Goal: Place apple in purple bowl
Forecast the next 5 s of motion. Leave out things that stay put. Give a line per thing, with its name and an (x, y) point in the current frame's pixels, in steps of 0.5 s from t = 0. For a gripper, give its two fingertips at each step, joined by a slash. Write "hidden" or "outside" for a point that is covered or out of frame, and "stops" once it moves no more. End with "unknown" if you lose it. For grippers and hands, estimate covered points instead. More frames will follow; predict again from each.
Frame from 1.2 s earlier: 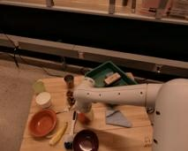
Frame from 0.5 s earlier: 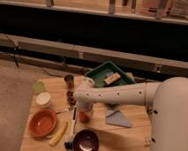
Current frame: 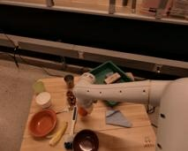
red apple: (84, 111) (87, 105) (93, 109) (97, 116) (98, 123) (95, 127) (92, 130) (90, 134) (88, 136) (86, 136) (84, 136)
robot's right gripper: (85, 111)/(84, 110) (88, 105)/(87, 104) (95, 107)/(94, 106) (99, 114)/(98, 113) (100, 120)/(99, 119) (98, 127)/(97, 126) (95, 134)/(93, 133) (91, 142)/(89, 139) (90, 132)/(89, 131) (91, 136)/(89, 134) (85, 133)/(84, 132)

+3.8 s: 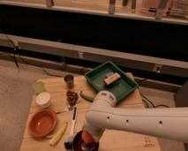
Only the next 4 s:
red apple: (88, 136) (87, 136) (85, 136) (84, 135) (82, 135) (81, 135) (79, 135) (78, 135) (75, 135)
robot's right gripper: (91, 136)/(90, 135) (92, 134)/(90, 132) (86, 134)/(85, 132) (88, 135)/(87, 134) (82, 137)/(81, 135) (87, 133)/(86, 131) (82, 136)/(77, 130) (82, 135)/(79, 131) (82, 140)/(71, 126)

